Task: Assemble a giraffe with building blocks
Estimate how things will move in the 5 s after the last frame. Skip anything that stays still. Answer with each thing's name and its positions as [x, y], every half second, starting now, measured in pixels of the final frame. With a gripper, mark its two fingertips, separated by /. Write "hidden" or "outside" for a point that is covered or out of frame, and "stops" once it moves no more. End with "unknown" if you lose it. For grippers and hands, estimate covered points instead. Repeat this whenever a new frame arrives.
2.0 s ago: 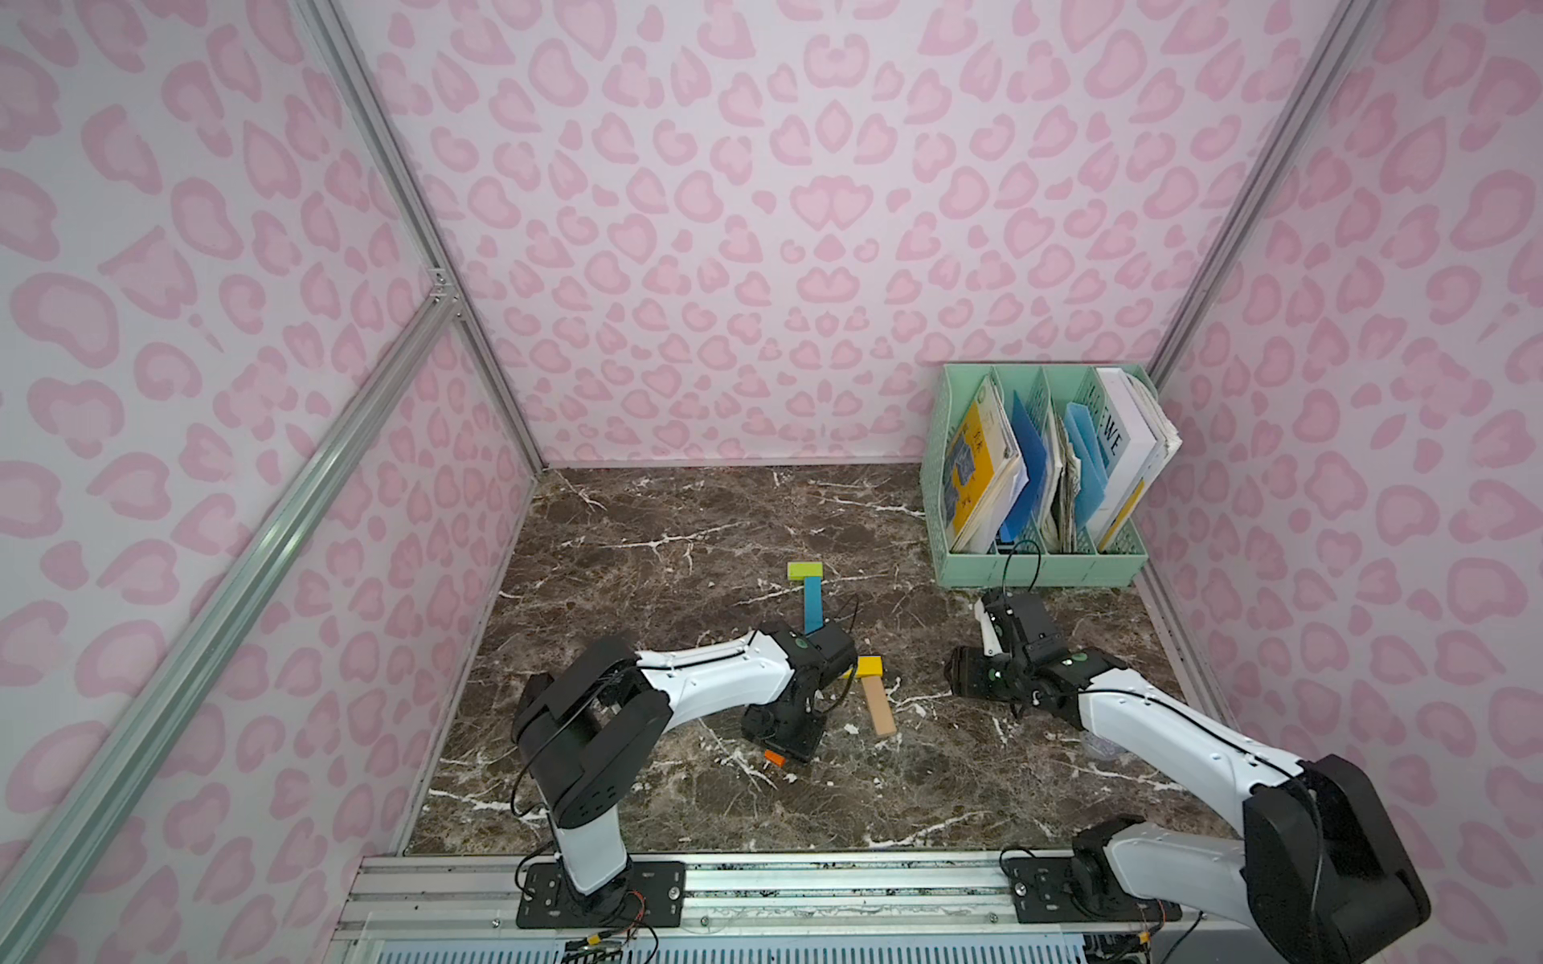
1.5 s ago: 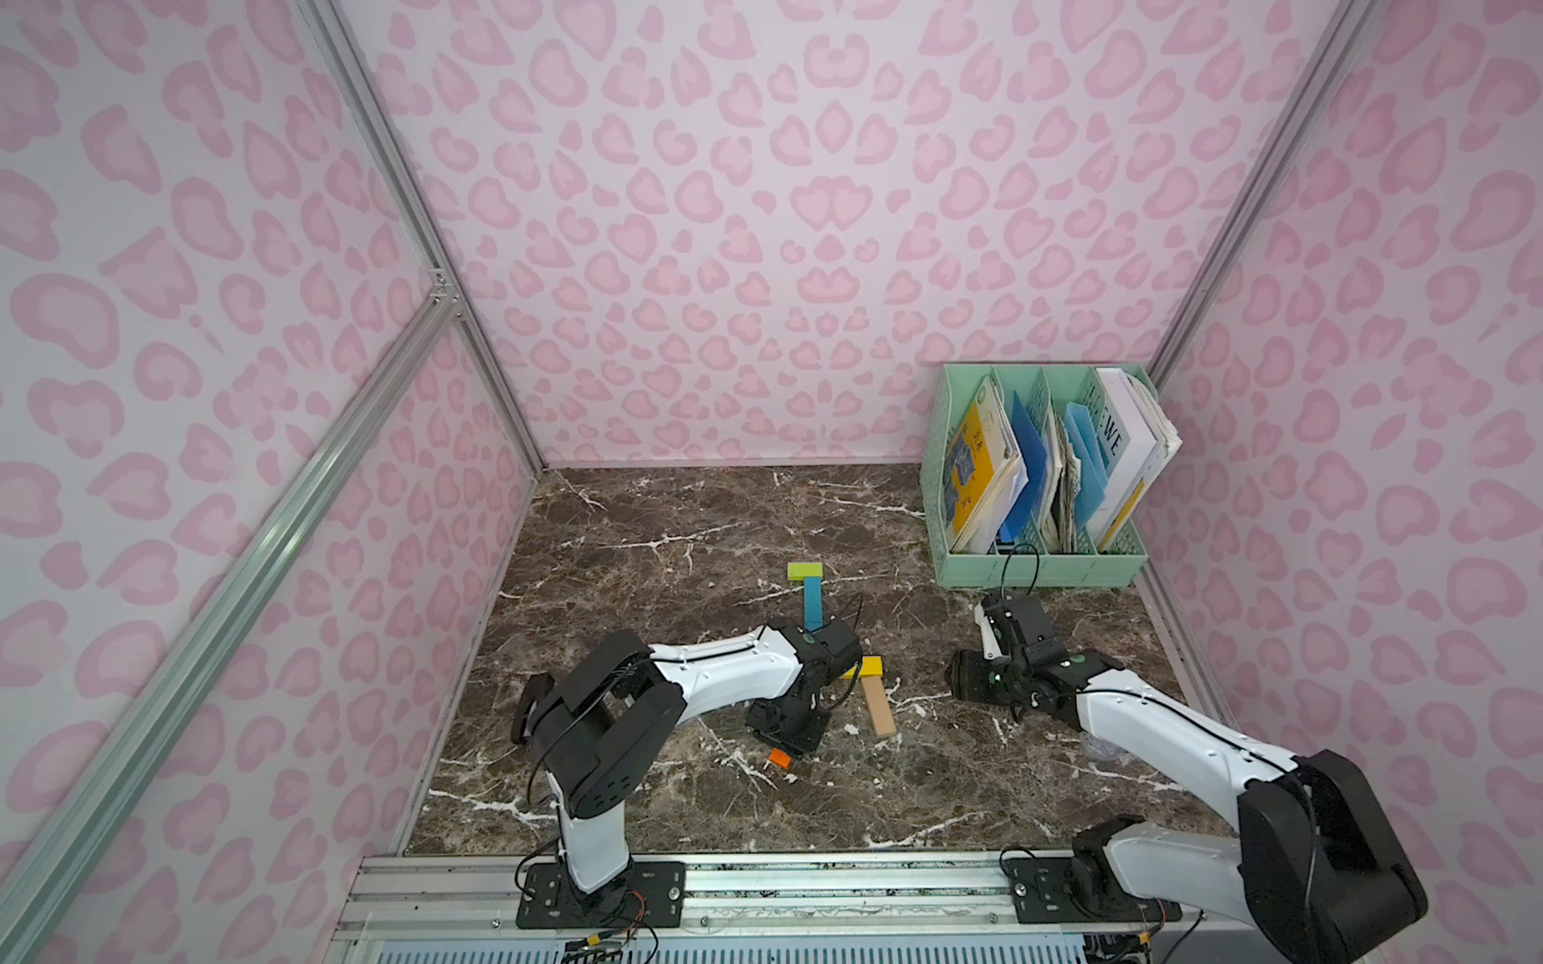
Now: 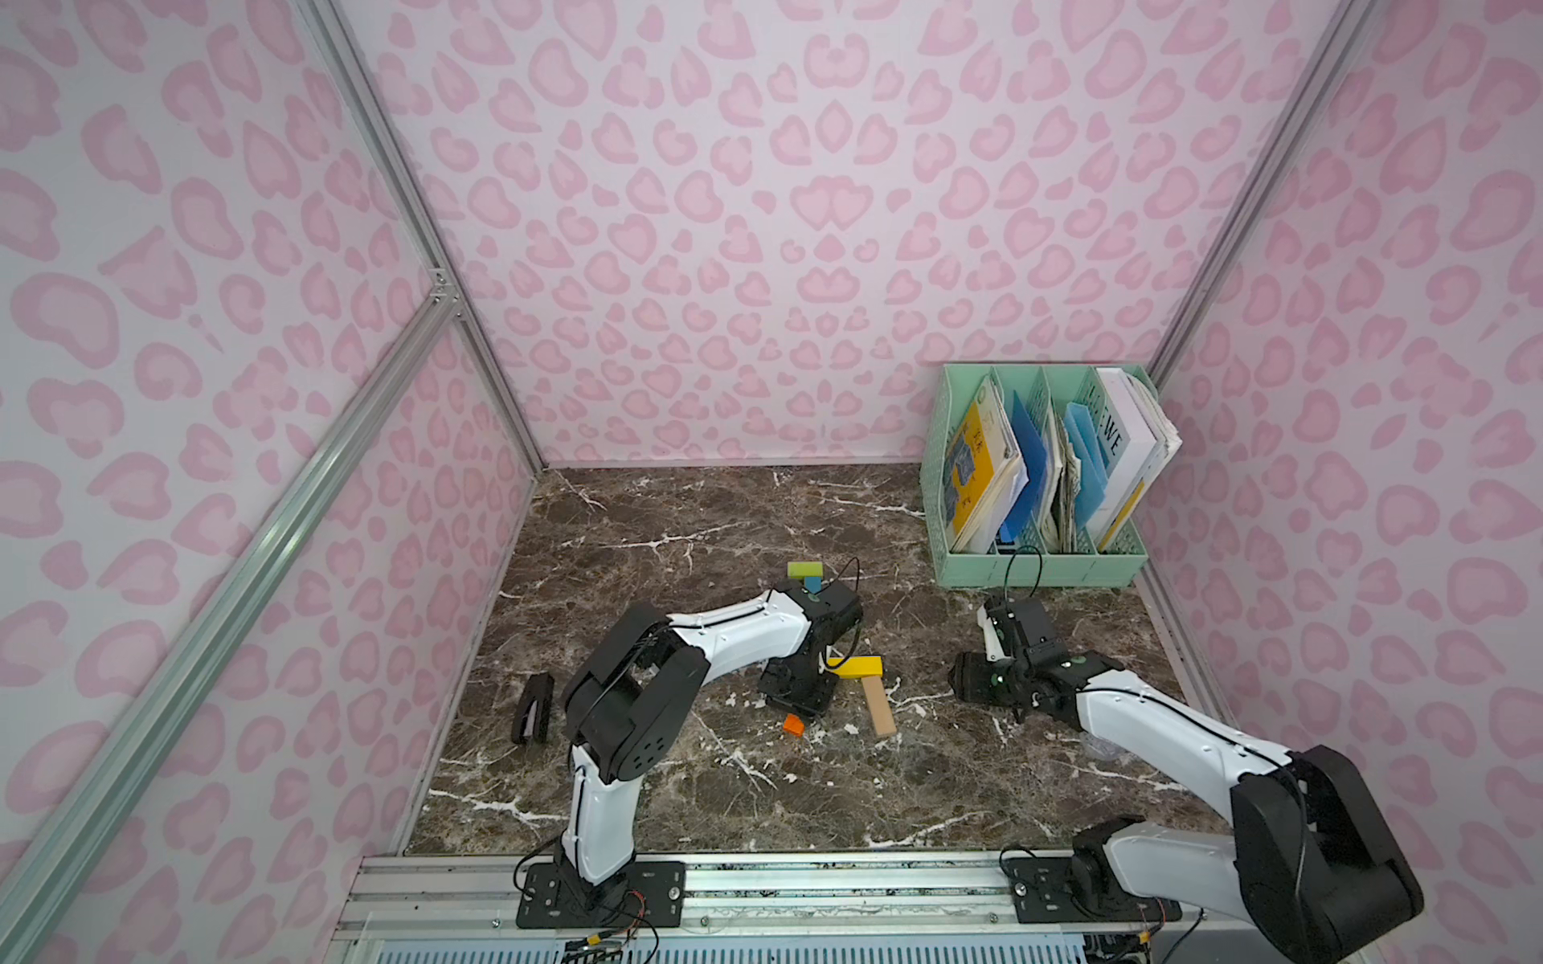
robot's left gripper: [792, 713]/[808, 718] [792, 711]/[808, 717] [793, 709]/[809, 714] [794, 695]/[846, 715] [718, 609]/[782, 612] [693, 618]/[756, 618] stops
robot's right gripper: [949, 678]/[985, 683] [949, 678]/[985, 683] [949, 680]/[985, 684] [944, 680]/[980, 685] [880, 667]/[919, 665] [848, 664]/[890, 659] [846, 679]/[890, 672] [848, 675]/[891, 669] [843, 682]/[886, 676] [869, 639]/[909, 640] [855, 639]/[895, 641]

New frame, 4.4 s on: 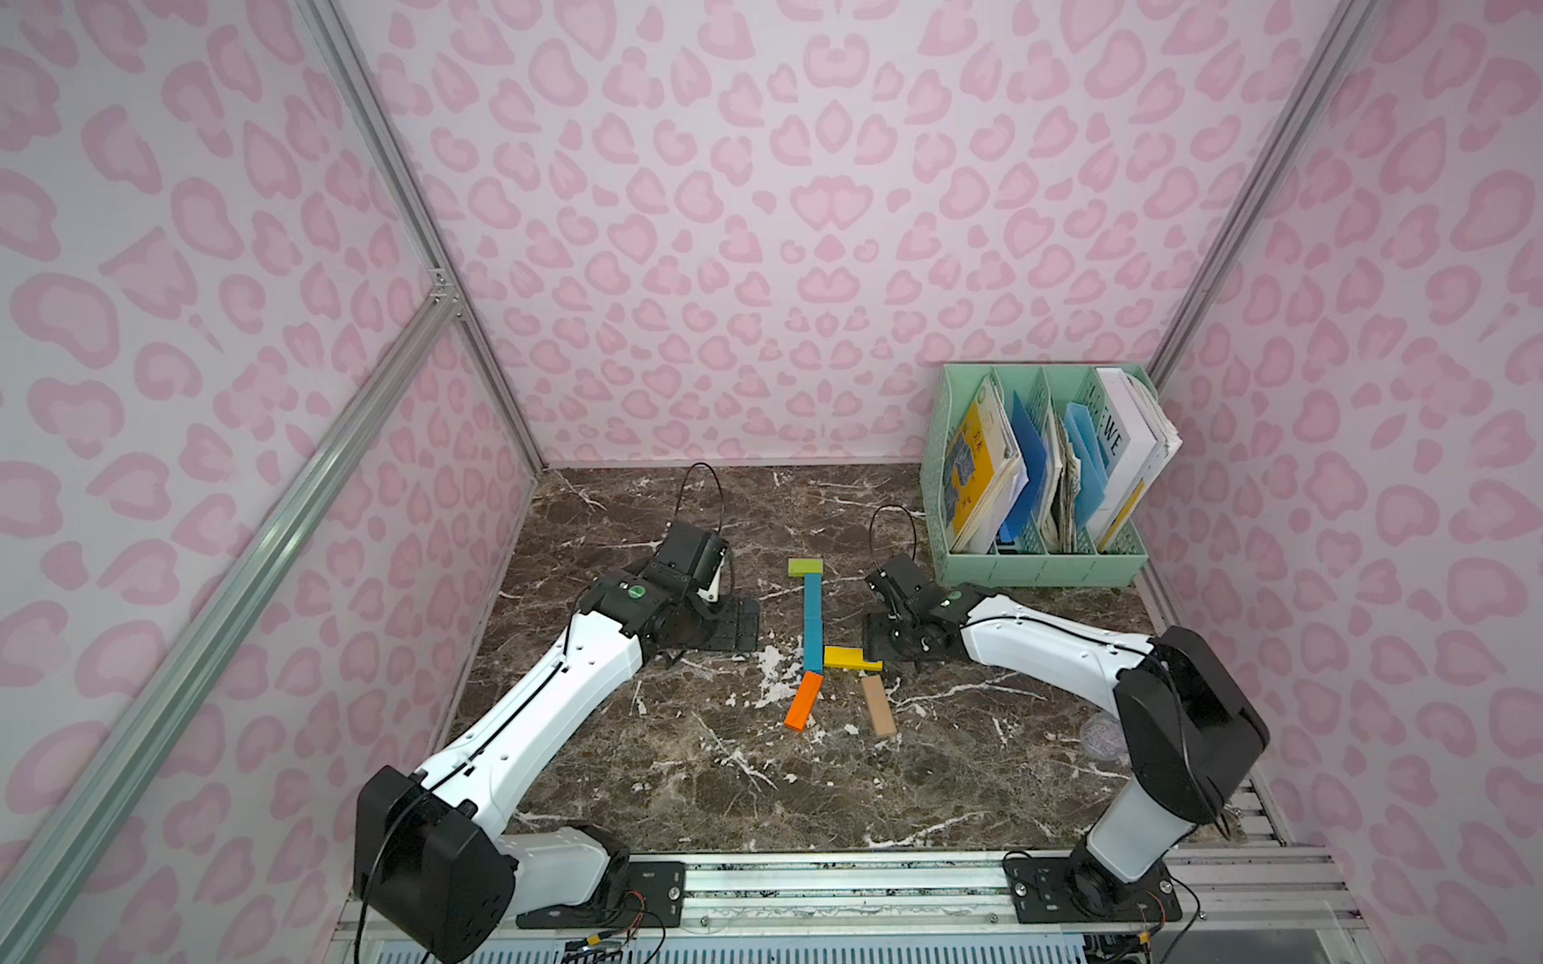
robot's right gripper: [865, 643]/[907, 643] [858, 638]/[898, 639] [847, 648]/[888, 648] [849, 643]/[892, 648] [849, 683]/[893, 676] [844, 686]/[888, 679] [844, 680]/[888, 674] stops

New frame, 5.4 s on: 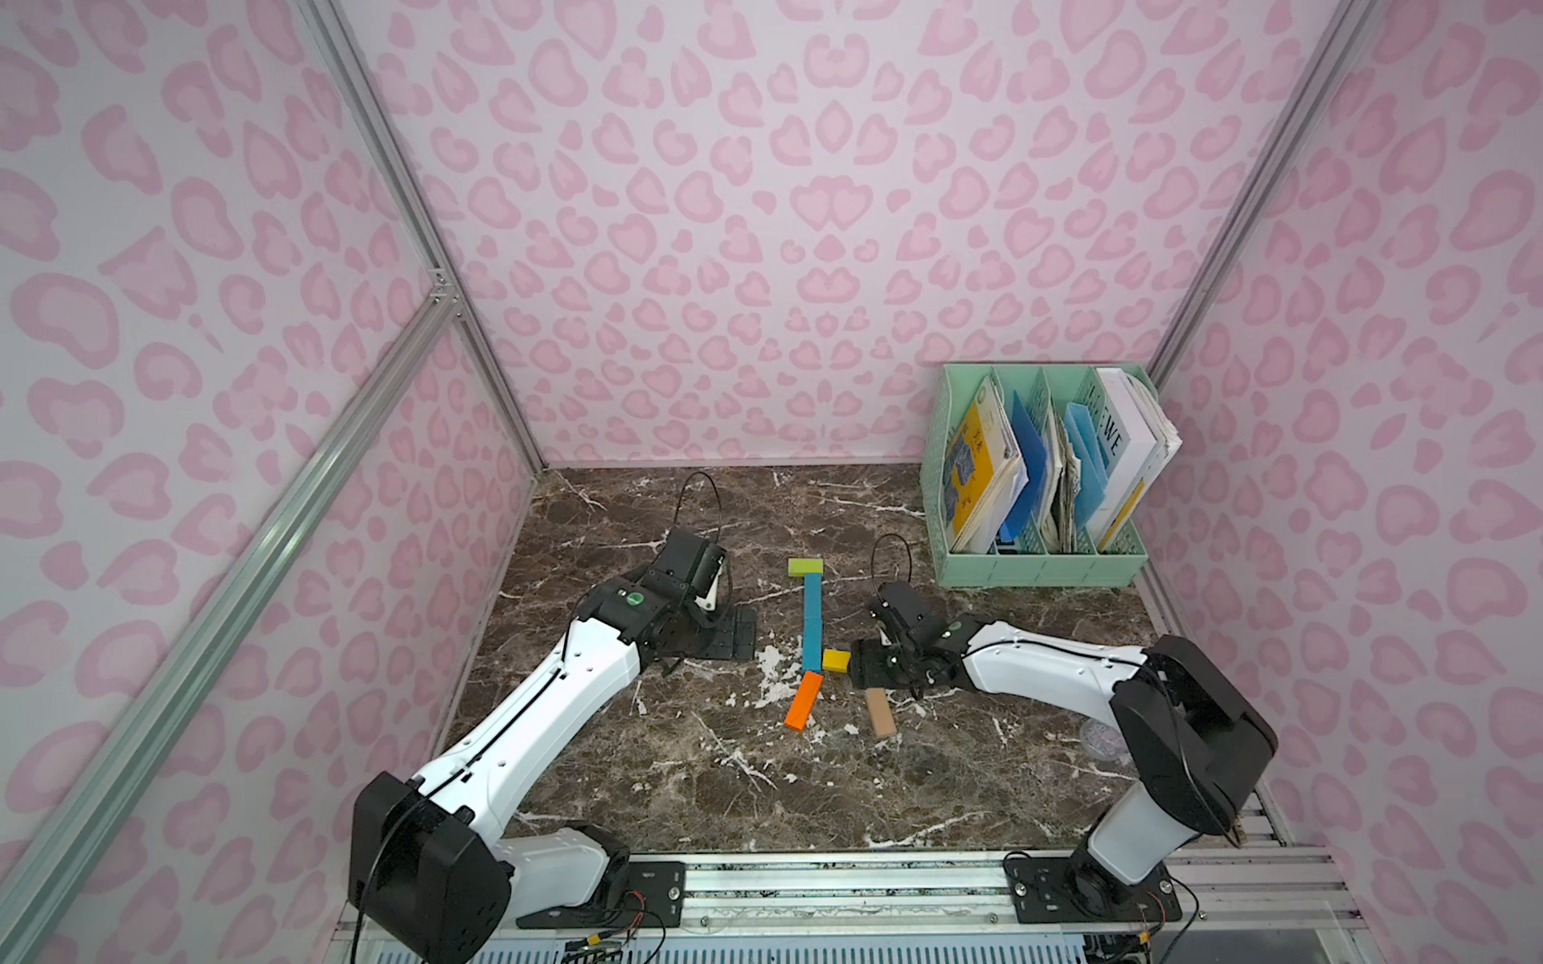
robot's left gripper: [690, 634]/[752, 633] [690, 633]/[753, 632] [690, 633]/[752, 632] [690, 633]/[752, 632] [690, 633]/[752, 633] [690, 634]/[752, 634] [690, 635]/[752, 635] [686, 631]/[749, 631] [595, 584]/[659, 571] [591, 607]/[650, 602] [600, 600]/[658, 595]
robot's right gripper: [849, 670]/[892, 670] [852, 665]/[888, 677] [851, 660]/[884, 674] [853, 657]/[885, 669] [851, 655]/[884, 668] [848, 655]/[880, 667] [847, 655]/[878, 668] [854, 645]/[890, 657] [1007, 587]/[1072, 593] [1038, 626]/[1104, 636] [1041, 583]/[1106, 593]

